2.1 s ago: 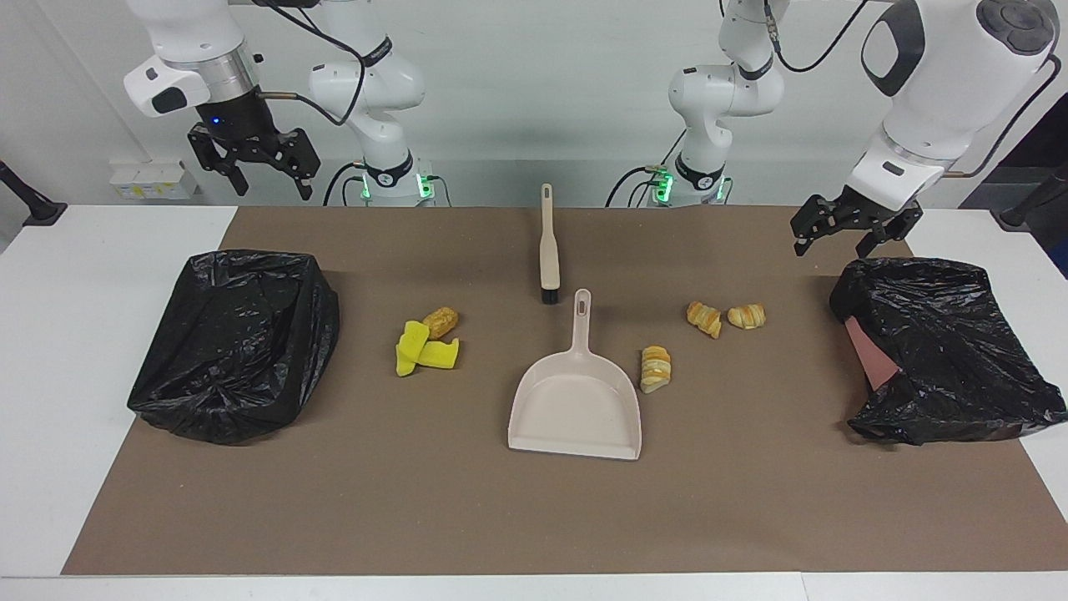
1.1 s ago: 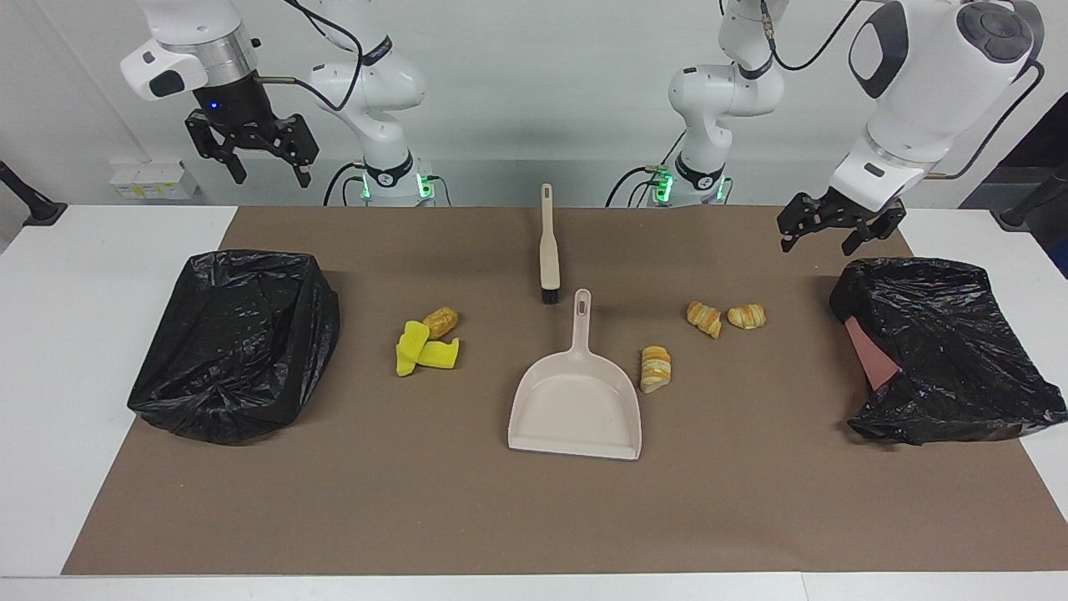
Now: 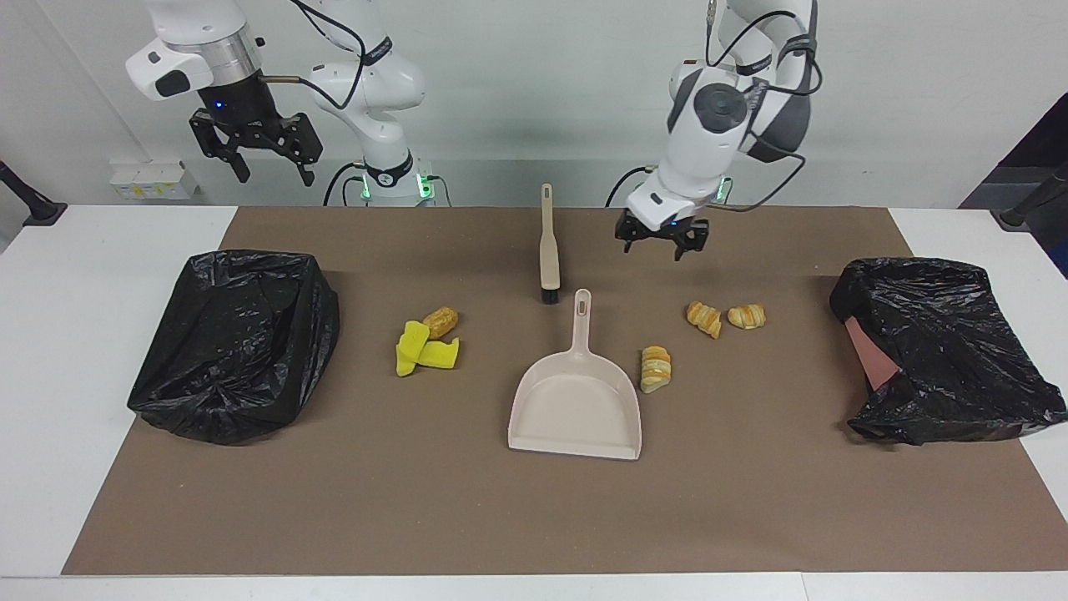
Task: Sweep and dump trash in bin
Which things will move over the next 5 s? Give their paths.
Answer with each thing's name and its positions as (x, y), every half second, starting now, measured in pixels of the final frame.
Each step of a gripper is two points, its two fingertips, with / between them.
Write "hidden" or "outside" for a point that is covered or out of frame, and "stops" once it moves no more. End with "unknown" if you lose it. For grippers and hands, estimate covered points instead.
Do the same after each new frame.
beige hand brush: (549, 249) (549, 249) (549, 249) (549, 249) (542, 250) (575, 243) (638, 258) (707, 276) (764, 290) (754, 298) (704, 313)
striped croissant piece: (704, 319) (704, 319) (704, 319) (704, 319) (704, 319) (704, 319) (704, 319) (704, 319) (704, 319) (698, 320) (660, 328)
small croissant piece: (746, 316) (746, 316) (746, 316) (746, 316) (746, 316) (746, 316) (746, 316) (746, 316) (746, 316) (737, 317) (686, 329)
robot's left gripper: (629, 251)/(675, 258) (552, 234)/(593, 239) (531, 219)/(571, 224) (528, 217)/(567, 222) (532, 227)/(552, 230) (562, 217)/(573, 218) (621, 224)/(633, 223) (681, 252)/(693, 249) (746, 265)/(756, 262) (732, 274)/(742, 271) (681, 288)/(692, 287)
robot's right gripper: (248, 179)/(308, 183) (249, 178)/(309, 181) (251, 170)/(310, 174) (259, 172)/(318, 175) (270, 182)/(327, 185) (300, 197)/(357, 195) (371, 233)/(425, 237) (480, 293)/(529, 299) (548, 324)/(594, 330) (558, 329)/(597, 331) (572, 329)/(587, 327)

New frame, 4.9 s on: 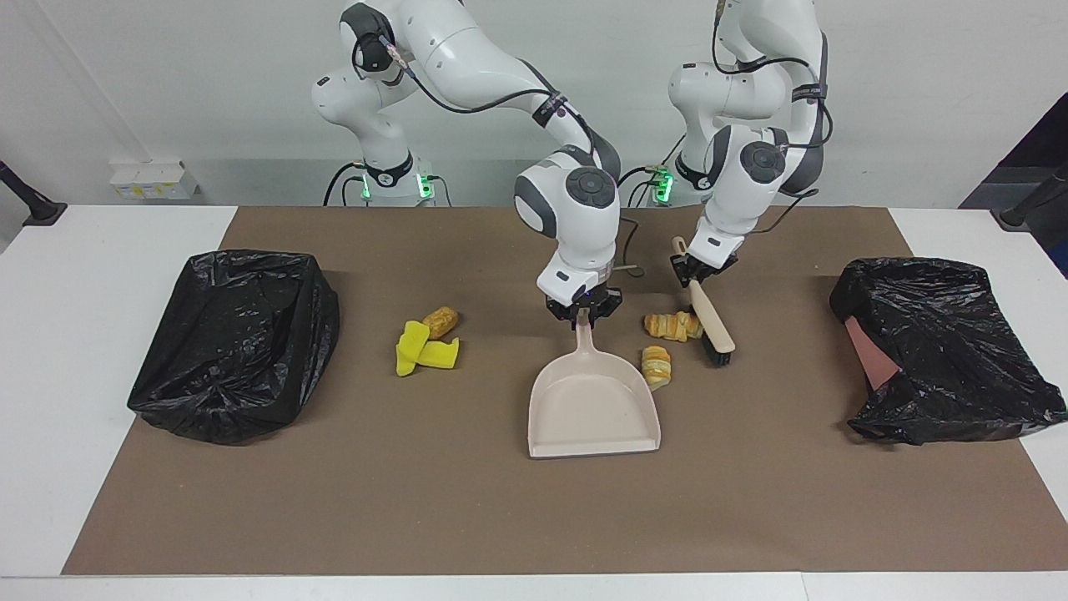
beige hand brush: (706, 311) (711, 326) (715, 331) (705, 329) (640, 318) (622, 311) (657, 314) (637, 297) (588, 275) stops
beige dustpan: (592, 397) (583, 393) (569, 371) (573, 344) (571, 338) (567, 339) (536, 342) (430, 316) (276, 292) (208, 283) (173, 276)
large croissant piece: (656, 367) (656, 367) (656, 367) (656, 367) (597, 359) (571, 358) (535, 360) (423, 334) (275, 311) (220, 306) (226, 308)
striped croissant piece: (664, 326) (649, 335) (647, 336) (647, 336) (582, 322) (559, 324) (526, 325) (424, 295) (279, 272) (219, 268) (225, 274)
small croissant piece: (689, 326) (680, 341) (680, 345) (678, 344) (611, 324) (583, 320) (557, 325) (460, 299) (316, 276) (257, 272) (257, 276)
robot's left gripper: (685, 286)/(695, 284) (682, 303)/(693, 301) (714, 305)/(725, 304) (700, 304)/(712, 304) (633, 289)/(644, 290) (610, 280)/(621, 283) (651, 287)/(662, 287) (615, 268)/(626, 267) (569, 248)/(580, 247) (567, 255)/(591, 252) (613, 287)/(654, 283)
robot's right gripper: (573, 327)/(589, 327) (537, 337)/(550, 330) (479, 332)/(486, 319) (503, 321)/(507, 308) (504, 322)/(507, 308) (503, 322)/(507, 309) (468, 320)/(475, 307) (343, 271)/(354, 258) (176, 242)/(190, 229) (82, 234)/(93, 221) (75, 251)/(80, 235)

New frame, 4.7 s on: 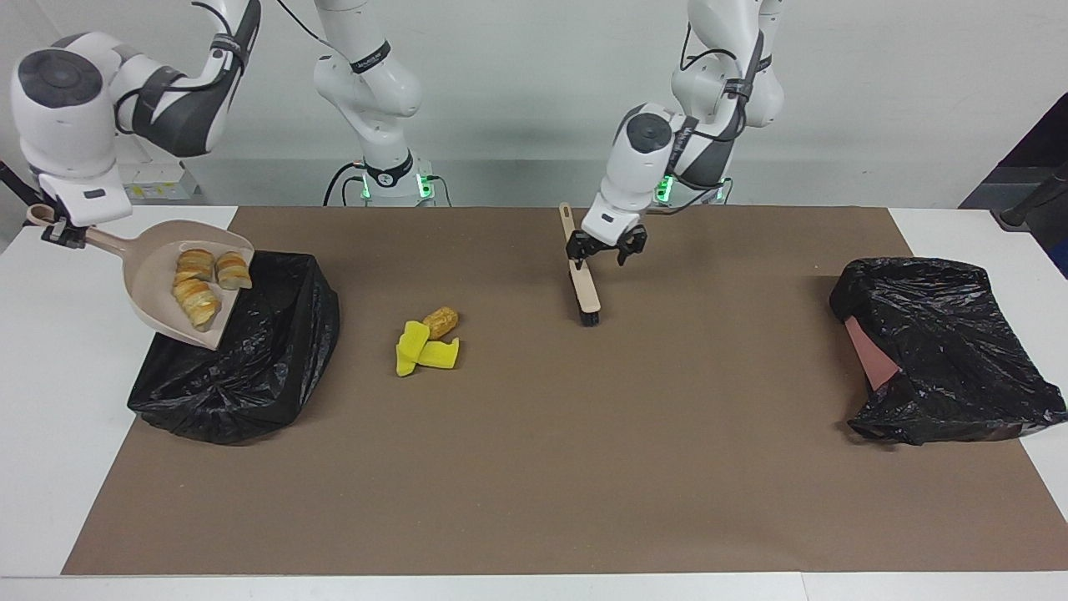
beige dustpan: (179, 279) (168, 275) (171, 231) (259, 267) (373, 317) (450, 356) (535, 400) (597, 430) stops
large croissant piece: (197, 304) (247, 311) (255, 312) hidden (255, 312) stops
striped croissant piece: (194, 267) (248, 279) (257, 280) hidden (257, 280) stops
small croissant piece: (232, 270) (275, 280) (282, 282) hidden (282, 282) stops
robot's left gripper: (579, 269)/(617, 265) (647, 297)/(688, 293) (729, 288)/(775, 288) (793, 270)/(846, 273) (811, 266)/(868, 269) (808, 267)/(866, 270) (806, 265)/(863, 268) (803, 265)/(860, 268) (774, 270)/(831, 276) (703, 308)/(758, 314) (626, 337)/(677, 342)
robot's right gripper: (74, 243)/(84, 229) (69, 249)/(73, 233) (54, 187)/(62, 171) (156, 198)/(173, 187) (343, 230)/(362, 226) (473, 300)/(490, 300) (568, 340)/(584, 340) (581, 358)/(604, 357) (568, 311)/(616, 308) (557, 252)/(599, 247) (551, 234)/(589, 228)

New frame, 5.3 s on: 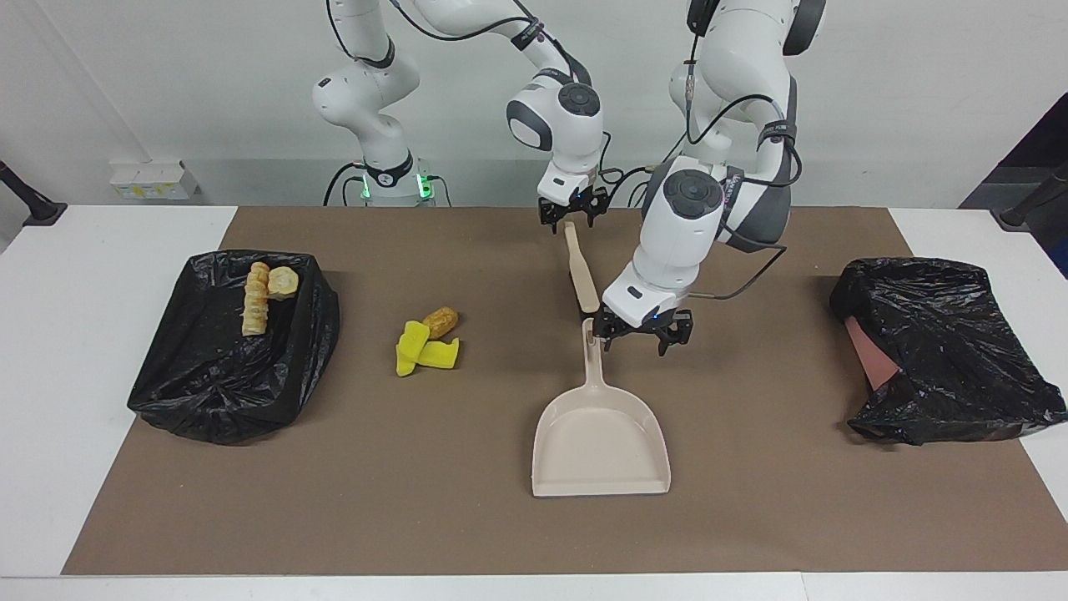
beige hand brush: (581, 272) (580, 272) (579, 272) (515, 280) (451, 292) (411, 306) (393, 313) (414, 307) (429, 308) (464, 303) (516, 284)
beige dustpan: (599, 434) (599, 434) (599, 434) (611, 438) (624, 431) (614, 406) (601, 378) (581, 347) (565, 327) (556, 322) (551, 325)
brown oval bread roll: (439, 322) (439, 322) (439, 322) (439, 322) (439, 322) (439, 322) (442, 320) (450, 315) (455, 313) (490, 312) (570, 313)
yellow sponge piece: (412, 341) (412, 341) (412, 341) (412, 341) (412, 341) (412, 341) (419, 340) (439, 336) (454, 337) (491, 329) (559, 317)
yellow sponge piece: (437, 354) (437, 354) (437, 354) (437, 354) (437, 354) (437, 354) (444, 353) (463, 350) (478, 349) (511, 342) (569, 334)
yellow and green sponge piece: (406, 359) (406, 359) (406, 359) (406, 359) (406, 359) (407, 359) (414, 358) (432, 355) (447, 355) (485, 350) (551, 341)
robot's left gripper: (608, 348)/(659, 352) (573, 361)/(618, 364) (585, 367)/(606, 368) (601, 370)/(618, 371) (643, 360)/(660, 364) (659, 357)/(673, 367) (658, 331)/(667, 344) (629, 311)/(633, 324) (610, 297)/(613, 309) (604, 297)/(607, 309) (612, 309)/(616, 321)
robot's right gripper: (555, 231)/(588, 225) (564, 235)/(577, 232) (556, 238)/(567, 237) (489, 237)/(501, 237) (405, 257)/(418, 259) (360, 265)/(374, 265) (394, 262)/(407, 262) (413, 259)/(425, 258) (448, 261)/(459, 260) (512, 242)/(523, 239) (476, 231)/(488, 228)

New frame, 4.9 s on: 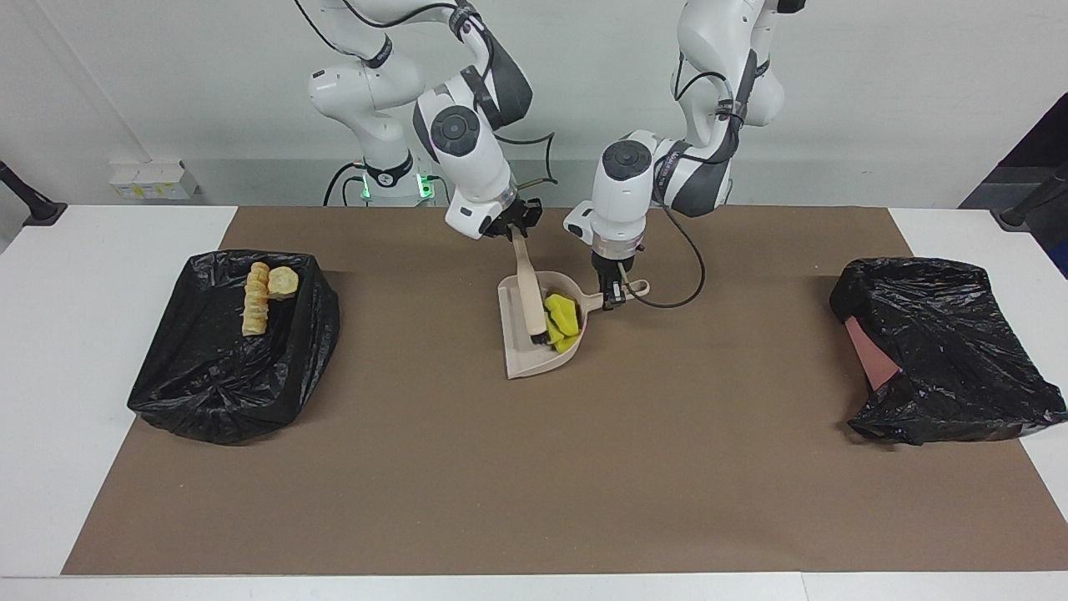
beige hand brush: (527, 287) (488, 277) (518, 246) (540, 247) (567, 263) (564, 268) stops
beige dustpan: (549, 321) (557, 337) (601, 357) (622, 354) (676, 345) (794, 316) (877, 298) (933, 293) (976, 300) (1004, 306) (1017, 295)
brown oval bread roll: (569, 311) (571, 320) (613, 337) (635, 332) (686, 323) (795, 295) (875, 278) (935, 272) (983, 278) (955, 306) (922, 319)
yellow sponge piece: (561, 311) (556, 334) (604, 352) (628, 349) (682, 340) (800, 311) (884, 293) (940, 286) (974, 294) (941, 326) (905, 331)
yellow sponge piece: (567, 326) (572, 357) (621, 378) (645, 377) (699, 369) (818, 343) (903, 326) (963, 315) (1002, 320) (985, 338) (970, 340)
yellow and green sponge piece: (556, 336) (538, 355) (586, 375) (610, 372) (664, 363) (782, 334) (867, 315) (923, 309) (956, 318) (945, 349) (946, 359)
robot's left gripper: (607, 303)/(611, 315) (626, 319)/(631, 332) (663, 331)/(670, 344) (712, 322)/(720, 336) (790, 314)/(799, 329) (878, 290)/(888, 305) (970, 271)/(982, 284) (1046, 256)/(1060, 270) outside outside outside
robot's right gripper: (490, 233)/(503, 229) (462, 209)/(475, 207) (509, 197)/(521, 197) (550, 208)/(562, 208) (556, 227)/(567, 227) (551, 230)/(574, 229) (543, 240)/(585, 239) (492, 272)/(539, 274) (404, 301)/(453, 307) (305, 290)/(360, 298) (237, 226)/(297, 232)

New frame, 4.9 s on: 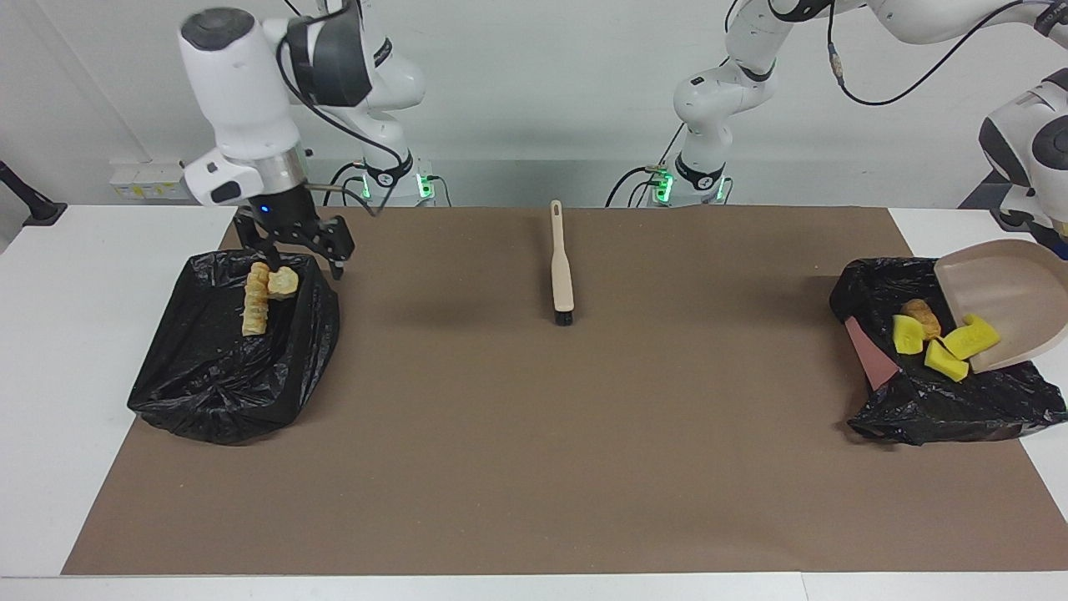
beige dustpan: (1011, 300) (1031, 281) (975, 290) (863, 329) (753, 348) (681, 358) (614, 400) (587, 417) stops
robot's left gripper: outside outside outside (924, 261)/(942, 272) (770, 271)/(789, 277) (675, 281)/(693, 284) (606, 328)/(622, 330) (576, 352)/(592, 354) (575, 351)/(622, 352) (653, 360)/(703, 358) (744, 344)/(798, 348)
robot's right gripper: (252, 246)/(311, 252) (225, 183)/(287, 190) (218, 182)/(278, 188) (215, 171)/(277, 175) stops

